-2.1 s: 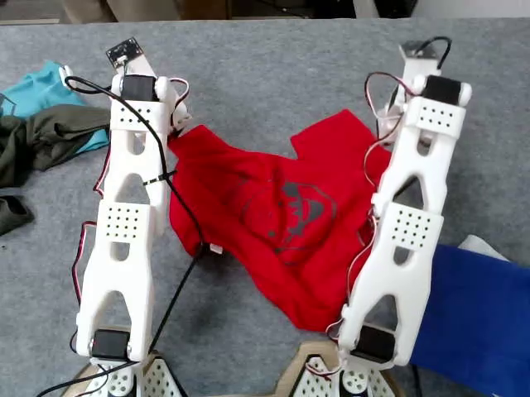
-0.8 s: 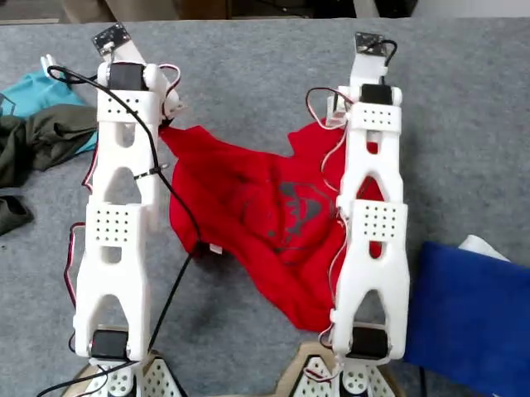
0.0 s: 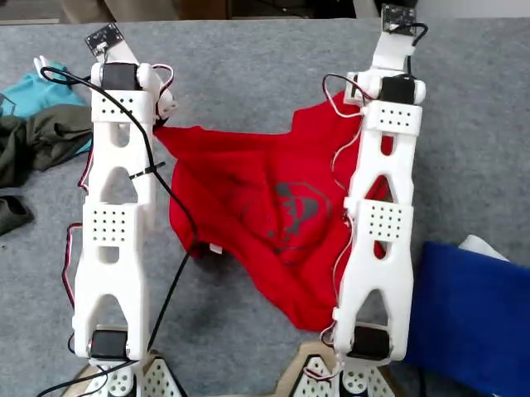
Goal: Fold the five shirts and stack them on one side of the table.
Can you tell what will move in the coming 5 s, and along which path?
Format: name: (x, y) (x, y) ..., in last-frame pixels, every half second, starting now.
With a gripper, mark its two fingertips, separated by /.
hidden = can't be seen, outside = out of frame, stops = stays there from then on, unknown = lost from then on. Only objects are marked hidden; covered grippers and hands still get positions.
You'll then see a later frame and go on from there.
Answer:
red T-shirt: (287, 201) (293, 167) (300, 145) (308, 166) (309, 181) (284, 165) (276, 150) (269, 155) (268, 181) (270, 199) (272, 210)
left gripper: (158, 130)/(154, 131) (148, 98)/(143, 102) (128, 81)/(122, 85) (61, 119)/(55, 123) (12, 142)/(6, 145) (44, 101)/(37, 103) (114, 68)/(107, 69) (131, 61)/(126, 64) (137, 98)/(131, 100) (145, 144)/(139, 146) (145, 190)/(140, 192)
right gripper: (359, 103)/(365, 103) (403, 53)/(410, 55) (446, 20)/(454, 24) (492, 55)/(496, 60) (519, 69)/(521, 75) (466, 12)/(474, 16) (400, 14)/(407, 15) (382, 19)/(389, 20) (378, 72)/(385, 73) (384, 137)/(390, 138) (389, 198)/(395, 199)

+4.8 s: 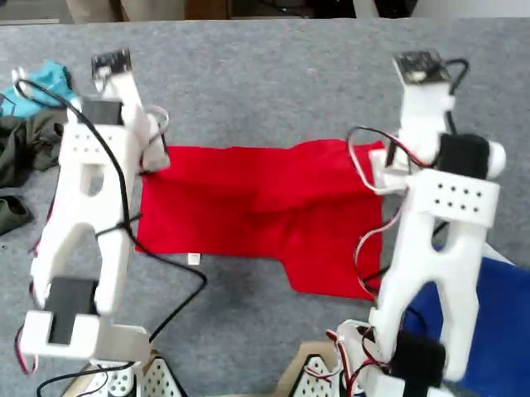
red T-shirt: (272, 208) (273, 213) (275, 216) (273, 217) (268, 219) (268, 219) (271, 205) (270, 203) stops
left gripper: (150, 171)/(145, 173) (137, 218)/(132, 220) (138, 235)/(133, 237) (137, 235)/(128, 237) (132, 198)/(108, 207) (166, 178)/(146, 183) (159, 163)/(154, 165) (152, 174)/(146, 176) (144, 186)/(139, 187) (137, 197)/(131, 198) (137, 209)/(132, 211)
right gripper: (388, 175)/(394, 176) (391, 232)/(397, 233) (397, 261)/(402, 261) (393, 265)/(402, 265) (388, 252)/(410, 251) (352, 193)/(368, 190) (361, 170)/(368, 169) (353, 183)/(360, 182) (346, 197)/(352, 195) (338, 210)/(344, 208) (321, 215)/(327, 214)

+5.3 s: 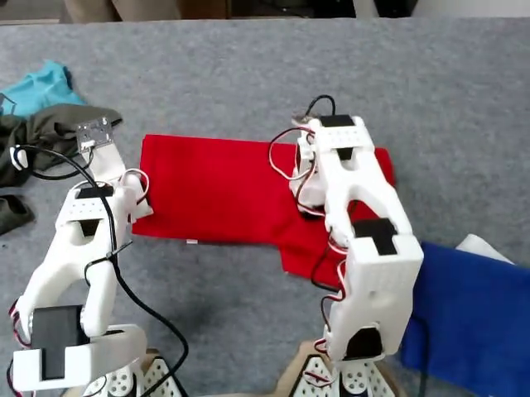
left gripper: (137, 217)/(132, 218) (137, 217)/(132, 218) (137, 217)/(132, 218) (137, 217)/(132, 218) (142, 202)/(137, 204) (149, 178)/(144, 179) (147, 154)/(142, 155) (131, 131)/(125, 133) (115, 120)/(109, 122) (115, 147)/(109, 149) (131, 194)/(126, 196)
right gripper: (311, 218)/(317, 217) (316, 236)/(322, 235) (316, 259)/(322, 257) (326, 246)/(332, 244) (338, 211)/(345, 210) (346, 180)/(352, 179) (355, 157)/(362, 156) (366, 146)/(373, 143) (375, 168)/(386, 161) (366, 231)/(382, 217) (342, 272)/(356, 251)

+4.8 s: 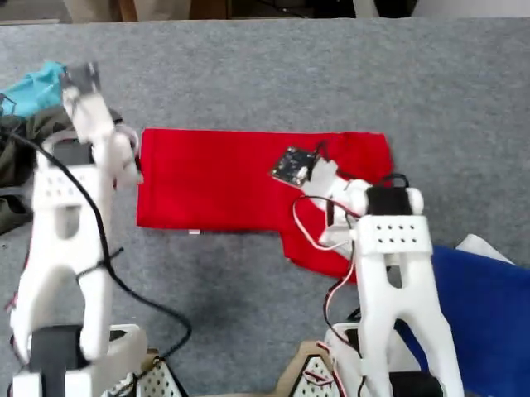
red T-shirt: (271, 190) (271, 190) (271, 190) (271, 190) (271, 191) (267, 182) (263, 176) stops
left gripper: (128, 182)/(123, 184) (135, 213)/(130, 214) stops
right gripper: (346, 260)/(364, 242) (335, 289)/(344, 263) (339, 286)/(345, 262) (342, 283)/(345, 261) (344, 267)/(346, 258) (351, 225)/(352, 219) (350, 189)/(350, 183) (342, 188)/(344, 177) (332, 195)/(337, 178) (309, 182)/(314, 170) (302, 170)/(307, 162)

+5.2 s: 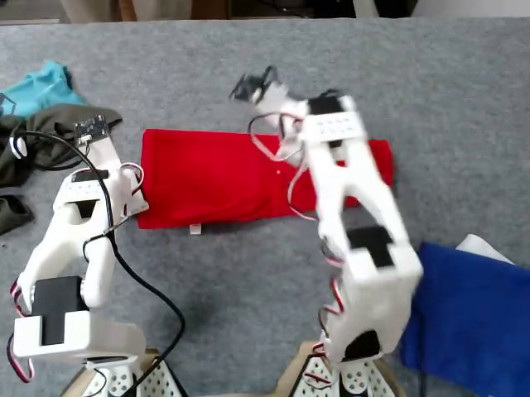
red T-shirt: (262, 176) (262, 176) (263, 177) (264, 178) (265, 179) (265, 179) (264, 176) (267, 172) (277, 172) (290, 174) (304, 178)
left gripper: (134, 209)/(129, 211) (134, 209)/(129, 211) (134, 209)/(129, 211) (137, 213)/(132, 214) (137, 213)/(132, 214) (148, 200)/(132, 203) (164, 177)/(134, 182) (172, 168)/(150, 171) (191, 163)/(180, 164) (234, 165)/(224, 163) (293, 170)/(278, 168)
right gripper: (304, 167)/(309, 160) (361, 184)/(367, 179) (362, 213)/(367, 208) (370, 217)/(375, 212) (383, 210)/(388, 205) (391, 185)/(397, 181) (399, 147)/(404, 143) (422, 139)/(428, 135) (480, 144)/(486, 141) outside outside

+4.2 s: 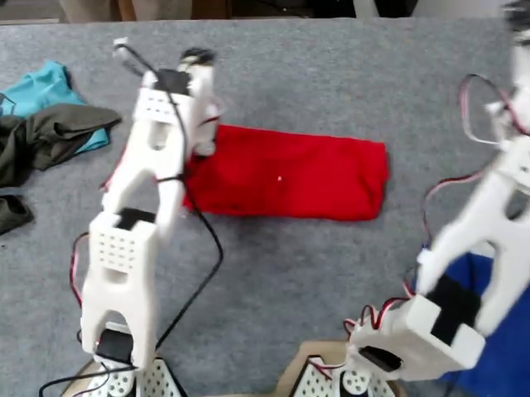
red T-shirt: (282, 172) (295, 176) (309, 179) (320, 182) (320, 182) (320, 182) (321, 182) (321, 181) stops
left gripper: (198, 161)/(192, 160) (257, 167)/(246, 165) (317, 172)/(300, 169) (356, 176)/(336, 172) (315, 169)/(301, 167) (273, 162)/(266, 161) (264, 158)/(258, 158) (263, 156)/(258, 156) (263, 155)/(258, 155) (240, 142)/(235, 144) (240, 142)/(235, 144)
right gripper: (503, 146)/(509, 144) outside outside outside outside (390, 150)/(396, 147) (381, 153)/(387, 151) (370, 157)/(376, 155) (373, 149)/(379, 146) (339, 160)/(344, 158) (331, 183)/(337, 180)

